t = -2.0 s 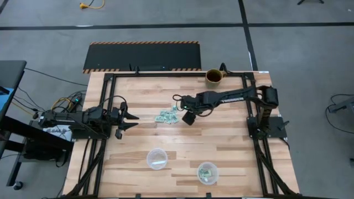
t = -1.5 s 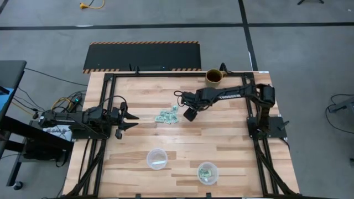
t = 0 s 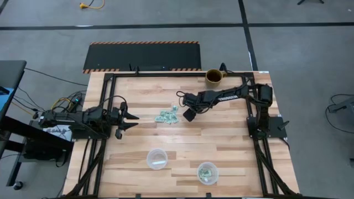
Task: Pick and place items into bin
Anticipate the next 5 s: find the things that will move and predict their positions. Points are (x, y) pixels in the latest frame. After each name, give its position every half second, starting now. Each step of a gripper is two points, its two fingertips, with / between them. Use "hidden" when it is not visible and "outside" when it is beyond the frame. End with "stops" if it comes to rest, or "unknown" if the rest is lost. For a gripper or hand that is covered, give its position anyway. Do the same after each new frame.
robot's right gripper: (192, 115)/(197, 109) (190, 114)/(192, 112) (190, 116)/(190, 116) (195, 122)/(195, 122) (210, 149)/(211, 148) (214, 168)/(214, 168) (211, 174)/(212, 173) (209, 174)/(211, 170) (194, 154)/(197, 148) (175, 130)/(178, 127) (171, 112)/(174, 110)

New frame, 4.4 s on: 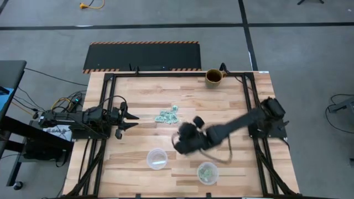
green wrapped mint: (174, 118) hidden hidden hidden hidden (175, 121) hidden (205, 160) (208, 167) (209, 173) (207, 174)
robot's right gripper: (178, 132)/(181, 128) (171, 114)/(174, 111) (170, 112)/(173, 109) (173, 122)/(176, 119) (176, 123)/(177, 122) (186, 127)/(186, 127) (197, 125)/(197, 125) (201, 145)/(201, 144) (212, 176)/(212, 176) (211, 178)/(212, 175) (208, 178)/(210, 172)

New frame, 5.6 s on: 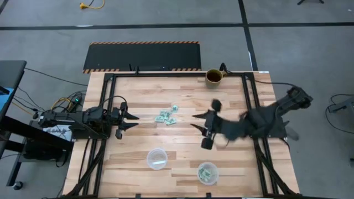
robot's left gripper: (139, 119)/(139, 124) (139, 119)/(139, 124) (139, 119)/(139, 124) (139, 119)/(139, 124) (139, 119)/(139, 124) (139, 119)/(139, 124) (139, 119)/(139, 124) (139, 119)/(139, 124) (138, 108)/(137, 110) (130, 95)/(129, 97) (154, 100)/(156, 102)
robot's right gripper: (191, 124)/(193, 117) (184, 114)/(180, 109) (200, 91)/(199, 85) (213, 95)/(213, 90) (221, 93)/(221, 90) (218, 109)/(218, 106) (217, 114)/(218, 110) stops

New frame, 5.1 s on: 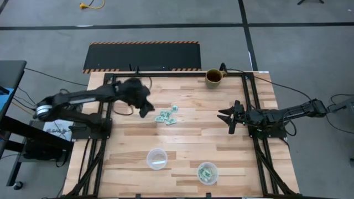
green wrapped mint: (160, 119) (160, 119) (160, 119) (160, 119) (160, 119) (160, 119) (161, 119) (160, 117) (158, 126) (159, 145) (160, 156)
robot's left gripper: (154, 107)/(155, 110) (155, 118)/(155, 121) (154, 112)/(154, 115) (155, 119)/(155, 122) (158, 116)/(158, 120) (158, 117)/(157, 122) (157, 120)/(156, 124) (155, 118)/(155, 118) (157, 122)/(157, 122) (154, 151)/(154, 151) (159, 160)/(159, 161)

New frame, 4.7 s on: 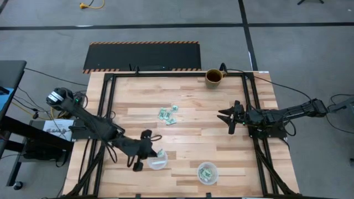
green wrapped mint: (163, 111) (163, 111) (163, 111) hidden hidden hidden hidden hidden hidden hidden (163, 134)
robot's left gripper: (158, 156)/(158, 156) (160, 161)/(160, 163) (162, 157)/(162, 161) (161, 119)/(161, 122) (163, 113)/(161, 117) (164, 111)/(162, 115) (163, 112)/(162, 115) (162, 113)/(161, 117) (163, 114)/(163, 114) (163, 112)/(163, 112) (161, 138)/(161, 138)

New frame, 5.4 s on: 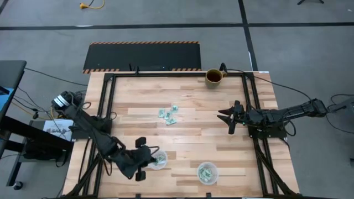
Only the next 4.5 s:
green wrapped mint: (161, 113) (161, 113) (161, 113) (161, 113) (161, 113) (161, 113) (160, 114) (159, 114) (157, 120) (156, 145)
robot's left gripper: (157, 161)/(157, 161) (158, 159)/(158, 162) (159, 146)/(160, 150) (160, 118)/(160, 123) (161, 109)/(159, 114) (163, 113)/(161, 118) (162, 115)/(161, 120) (156, 110)/(156, 111) (158, 119)/(158, 119) (157, 155)/(157, 155)

